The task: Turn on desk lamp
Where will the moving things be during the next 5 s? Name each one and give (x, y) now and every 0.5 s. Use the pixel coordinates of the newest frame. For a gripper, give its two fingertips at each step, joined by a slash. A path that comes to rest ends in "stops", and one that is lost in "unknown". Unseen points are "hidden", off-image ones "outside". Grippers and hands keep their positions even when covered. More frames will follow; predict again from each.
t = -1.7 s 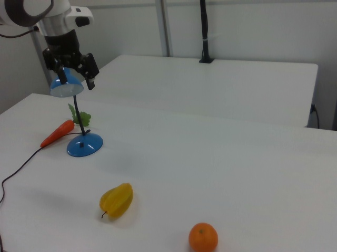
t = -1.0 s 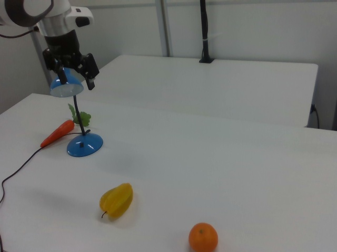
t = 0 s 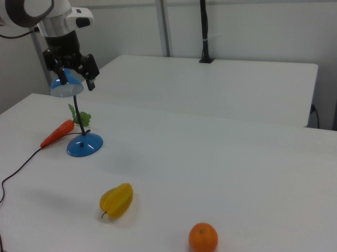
gripper: (92, 89)/(67, 84) (92, 90)/(67, 85) (90, 91)/(71, 87) (83, 93)/(80, 93) (76, 101)/(76, 101) (77, 117)/(77, 117) (79, 129)/(78, 129) (81, 137)/(81, 137) (81, 141)/(80, 141) (81, 144)/(81, 144) (85, 144)/(84, 144)

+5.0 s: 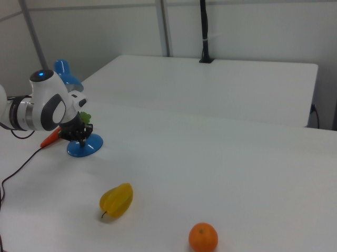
gripper: (84, 144)/(84, 144) (85, 144)/(85, 144) (84, 143)/(83, 143) (84, 142)/(83, 142) (83, 141)/(83, 141) (83, 141)/(83, 142) (83, 142)/(83, 142) (83, 142)/(82, 142) (82, 143)/(82, 143) (78, 149)/(78, 149) (77, 145)/(71, 146)

